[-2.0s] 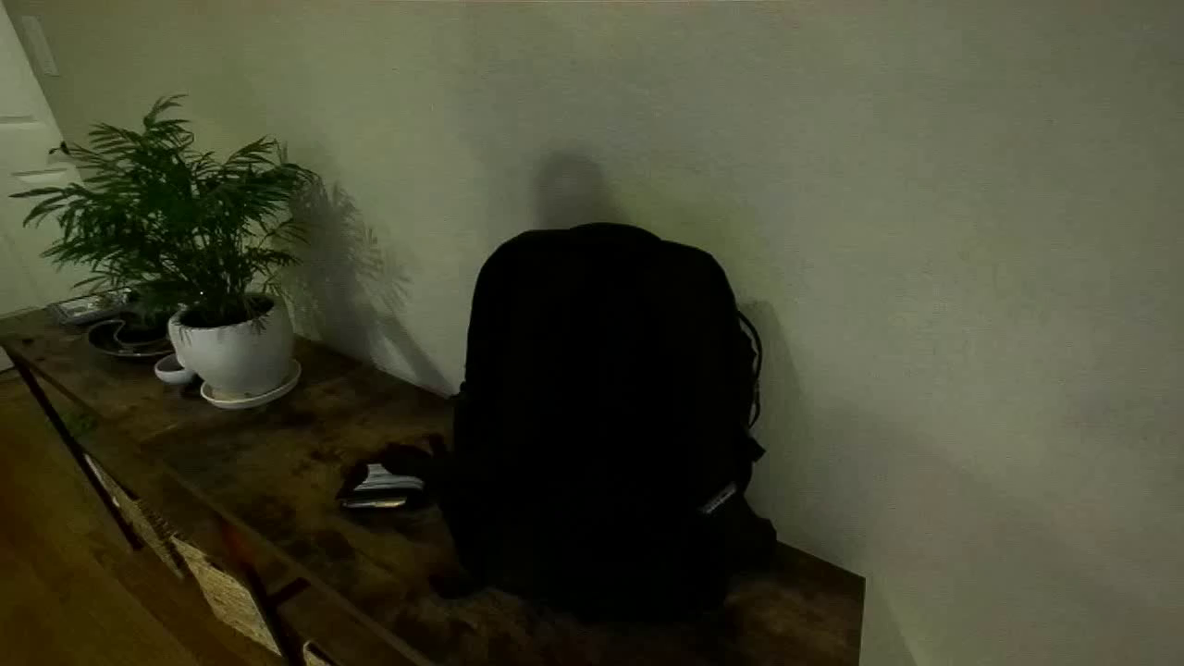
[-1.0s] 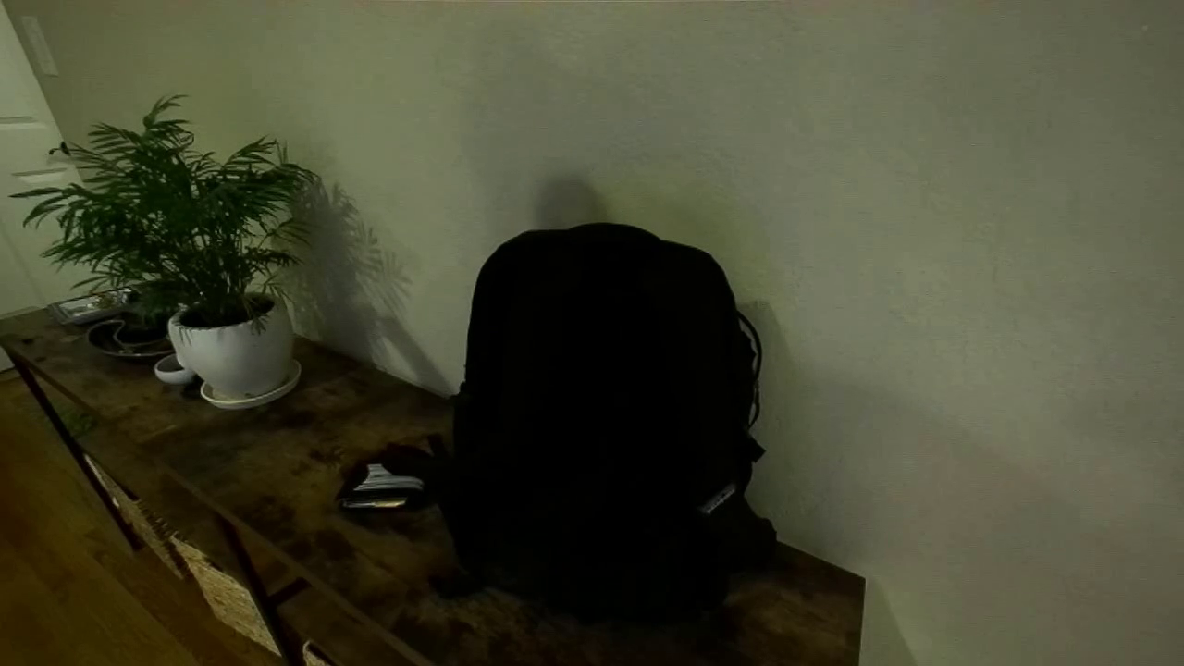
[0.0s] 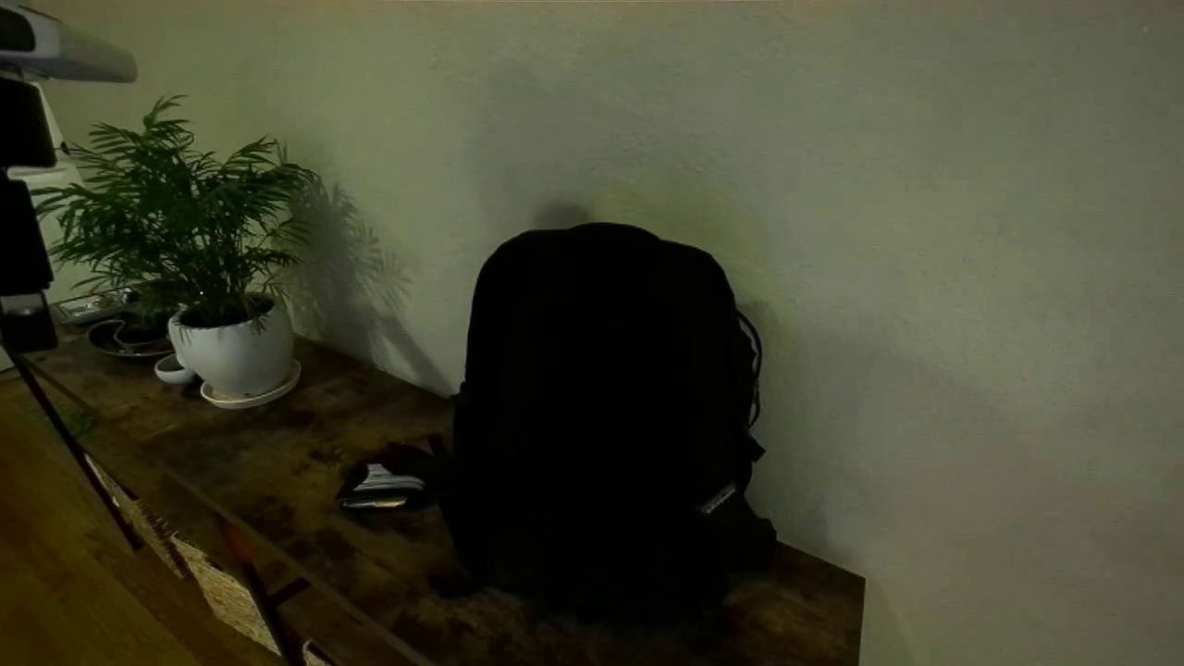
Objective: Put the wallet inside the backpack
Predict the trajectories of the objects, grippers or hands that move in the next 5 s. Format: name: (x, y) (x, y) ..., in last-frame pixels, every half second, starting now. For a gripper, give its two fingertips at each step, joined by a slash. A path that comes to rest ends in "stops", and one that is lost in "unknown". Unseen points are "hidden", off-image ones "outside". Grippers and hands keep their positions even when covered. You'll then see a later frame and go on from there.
gripper: (40, 344)/(21, 322) (143, 410)/(120, 375) (208, 477)/(191, 433) (212, 487)/(195, 442) (213, 487)/(196, 441) (213, 486)/(196, 441) (216, 489)/(199, 444) (245, 507)/(230, 461) (270, 515)/(255, 470) (273, 514)/(260, 470) (296, 527)/(284, 483)

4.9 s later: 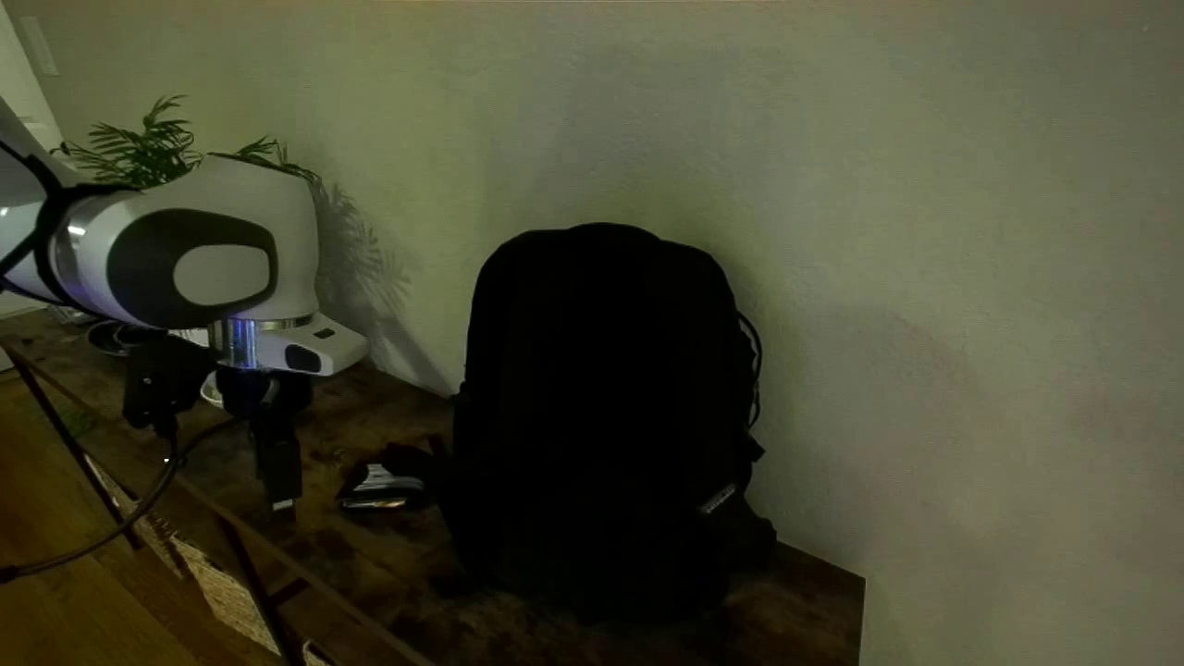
black wallet with cards: (387, 481) (387, 481) (387, 481) (387, 481) (387, 481) (390, 479) (393, 478) (384, 484) (383, 505) (391, 495) (381, 492)
gripper: (283, 520)/(270, 476) (332, 537)/(325, 492) (353, 527)/(352, 482) (376, 519)/(375, 473) (377, 505)/(378, 476) (382, 489)/(383, 482) (385, 487)/(385, 486) (375, 502)/(375, 501) (379, 510)/(378, 509) (393, 482)/(392, 482) (364, 447)/(363, 446)

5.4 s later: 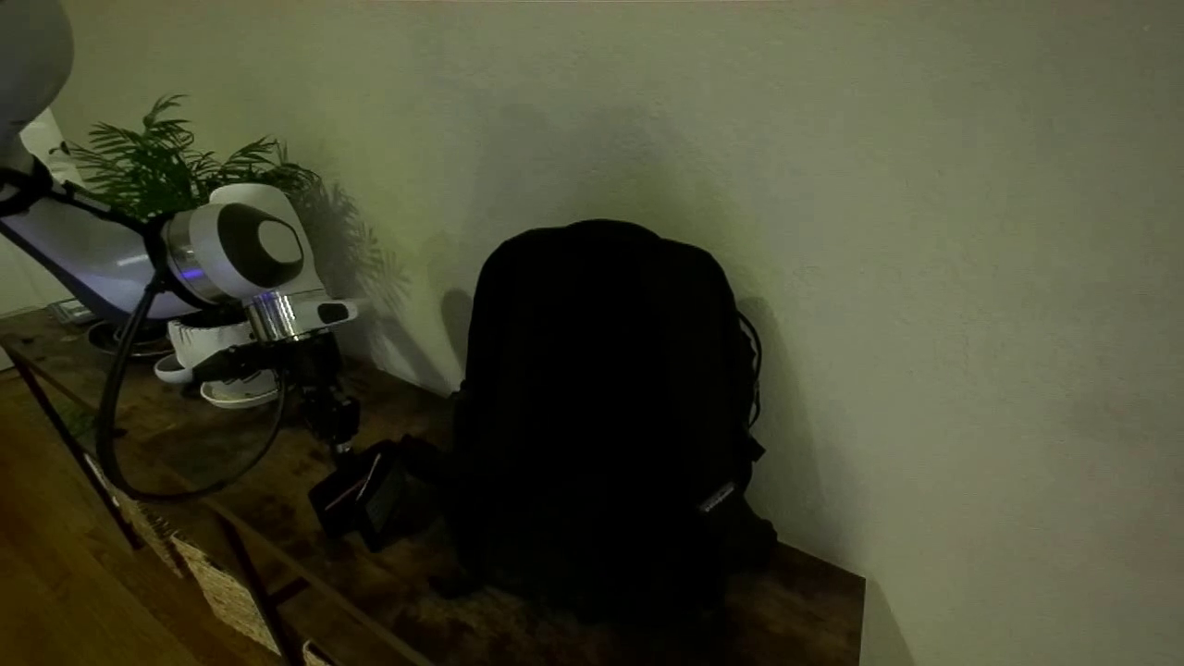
black wallet with cards: (366, 492) (368, 496) (370, 496) (373, 497) (376, 498) (377, 499) (376, 499) (370, 504) (346, 501) (324, 453) (328, 381)
gripper: (350, 466)/(349, 466) (356, 470)/(350, 469) (374, 460)/(354, 456) (399, 454)/(371, 446) (411, 485)/(369, 472) (413, 500)/(365, 481) (394, 493)/(364, 482) (381, 491)/(371, 488) (358, 497)/(349, 493) (340, 442)/(332, 439) (343, 369)/(336, 366)

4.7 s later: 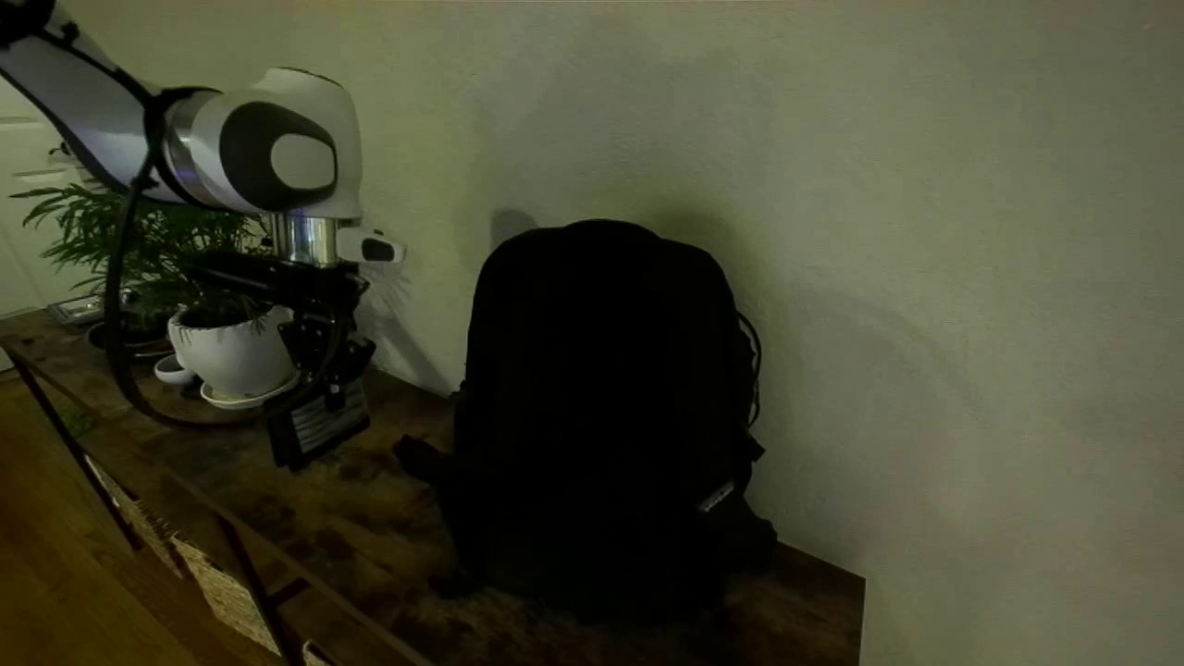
black wallet with cards: (318, 420) (339, 348) (398, 300) (429, 287) (460, 273) (490, 261) (516, 252) (524, 279) hidden hidden hidden
gripper: (337, 408)/(329, 405) (358, 339)/(351, 337) (416, 293)/(411, 291) (462, 264)/(460, 261) (483, 262)/(484, 259) (504, 256)/(505, 253) (530, 250)/(532, 245) (539, 276)/(540, 272) (537, 278)/(540, 263) (496, 278)/(496, 256) (449, 282)/(436, 265)

